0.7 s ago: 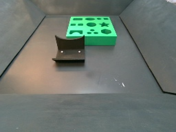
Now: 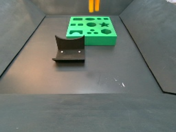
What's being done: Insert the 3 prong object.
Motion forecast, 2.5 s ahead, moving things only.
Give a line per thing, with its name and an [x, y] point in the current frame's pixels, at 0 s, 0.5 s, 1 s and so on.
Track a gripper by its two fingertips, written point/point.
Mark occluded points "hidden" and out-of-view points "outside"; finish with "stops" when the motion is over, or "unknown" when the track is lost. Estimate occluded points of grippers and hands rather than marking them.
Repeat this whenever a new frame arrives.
orange three-prong object: [94, 1] [96, 12] [96, 17] [95, 19] [94, 20] [94, 21]
robot gripper: outside [88, 14]/[105, 15] [89, 17]/[105, 18] [87, 19]/[103, 20] [87, 19]/[102, 22] [87, 20]/[102, 23]

